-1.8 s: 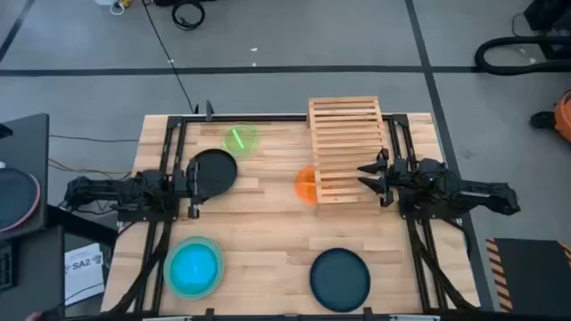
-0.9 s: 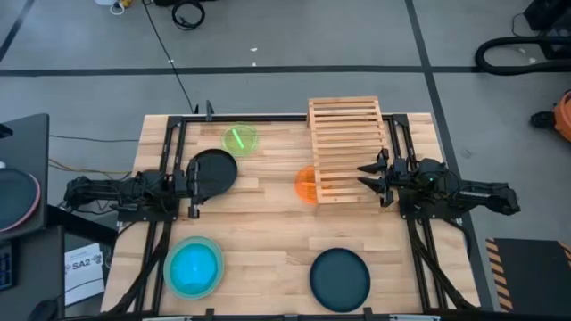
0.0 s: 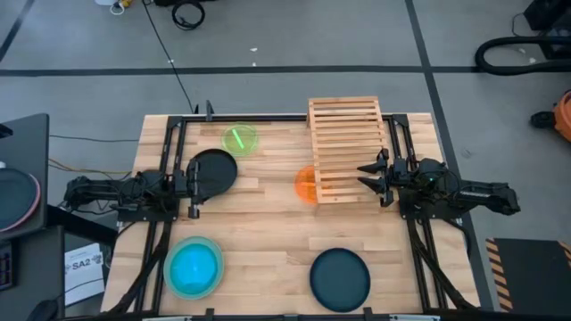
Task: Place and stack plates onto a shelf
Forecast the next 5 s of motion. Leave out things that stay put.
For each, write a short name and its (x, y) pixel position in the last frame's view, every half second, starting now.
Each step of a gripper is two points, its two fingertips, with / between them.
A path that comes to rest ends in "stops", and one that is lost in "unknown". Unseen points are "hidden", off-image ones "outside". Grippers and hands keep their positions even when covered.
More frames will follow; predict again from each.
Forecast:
robot's right gripper: (357, 177)/(357, 168) (357, 177)/(357, 168) (370, 170)/(368, 161) (387, 167)/(382, 156) (354, 192)/(348, 183) (352, 244)/(350, 235) (362, 266)/(365, 258) (367, 268)/(373, 261) (368, 264)/(374, 257) (364, 267)/(370, 260) (361, 269)/(367, 263)

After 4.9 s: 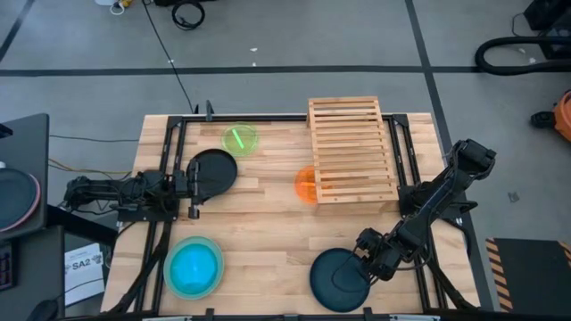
dark teal plate: (340, 280) (341, 280) (342, 279) (338, 287) (330, 300) (325, 292) (322, 247) (319, 178) (331, 140) (343, 101) (343, 103)
robot's right gripper: (362, 268)/(367, 262) (361, 269)/(367, 263) (362, 271)/(367, 266) (361, 272)/(362, 272) (352, 282)/(353, 281) (334, 278)/(334, 278) (337, 216)/(337, 215) (334, 151)/(334, 151) (361, 100)/(362, 100) (366, 97)/(366, 97) (366, 101)/(366, 101)

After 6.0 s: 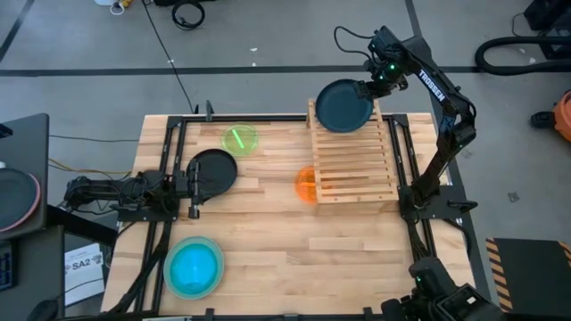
robot's left gripper: (223, 183)/(223, 192) (223, 183)/(223, 192) (223, 183)/(223, 192) (223, 183)/(223, 192) (223, 183)/(223, 192) (221, 193)/(219, 201) (223, 221)/(219, 229) (211, 242)/(208, 251) (200, 244)/(198, 253) stops
robot's right gripper: (367, 101)/(369, 100) (366, 101)/(370, 100) (367, 100)/(373, 99) (366, 100)/(374, 99) (356, 109)/(364, 105) (338, 125)/(343, 118) (332, 133)/(337, 125) stops

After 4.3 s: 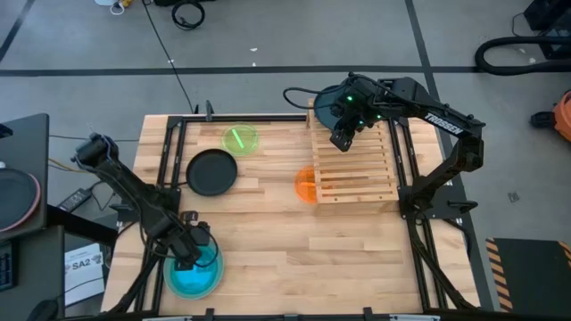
translucent blue plate: (194, 268) (194, 268) (194, 269) (194, 269) (193, 270) (193, 272) (203, 266) (220, 236) (236, 186) (246, 157) (244, 147)
robot's left gripper: (198, 242)/(197, 251) (197, 242)/(196, 251) (196, 243)/(196, 251) (196, 245)/(196, 249) (196, 247)/(196, 247) (193, 251)/(193, 251) (197, 246)/(197, 247) (217, 215)/(217, 215) (221, 170)/(221, 170) (224, 148)/(225, 148) (223, 141)/(223, 141)
robot's right gripper: (332, 133)/(337, 125) (332, 133)/(337, 125) (332, 133)/(337, 125) (332, 133)/(337, 125) (332, 133)/(337, 125) (332, 133)/(337, 125) (332, 133)/(337, 125) (322, 126)/(327, 118) (308, 112)/(313, 105) (290, 115)/(296, 107) (261, 129)/(266, 120)

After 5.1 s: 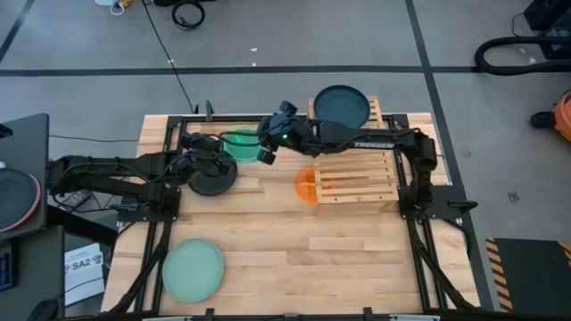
translucent blue plate: (244, 146) (244, 146) (244, 146) (244, 146) (245, 146) (247, 144) (255, 132) (286, 117) (325, 130) (350, 156) (353, 169)
robot's right gripper: (257, 131)/(262, 121) (252, 133)/(256, 124) (254, 131)/(258, 123) (256, 130)/(257, 127) (258, 128)/(258, 128) (259, 126)/(259, 126) (268, 114)/(268, 114) (303, 95)/(303, 95) (346, 112)/(346, 112) (366, 134)/(367, 134) (364, 150)/(364, 150)

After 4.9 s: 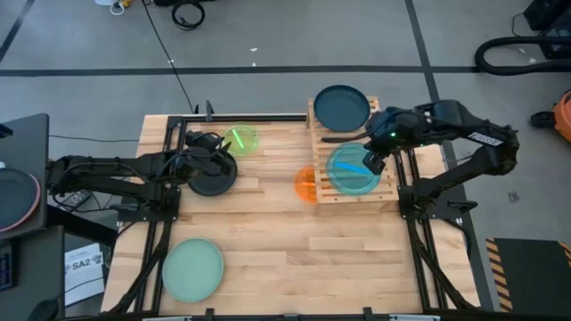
robot's left gripper: (225, 138)/(232, 142) (225, 138)/(232, 142) (225, 138)/(232, 142) (225, 138)/(232, 143) (225, 138)/(232, 143) (225, 138)/(232, 142) (225, 138)/(232, 142) (233, 152)/(238, 157) (224, 173)/(228, 179) (223, 182)/(227, 188) (224, 186)/(227, 192)
robot's right gripper: (365, 147)/(365, 147) (364, 156)/(364, 156) (365, 153)/(366, 153) (366, 152)/(366, 151) (365, 153)/(367, 150) (363, 154)/(369, 147) (363, 152)/(371, 144) (358, 156)/(365, 147) (346, 169)/(351, 159) (330, 186)/(332, 174) (319, 196)/(321, 184)

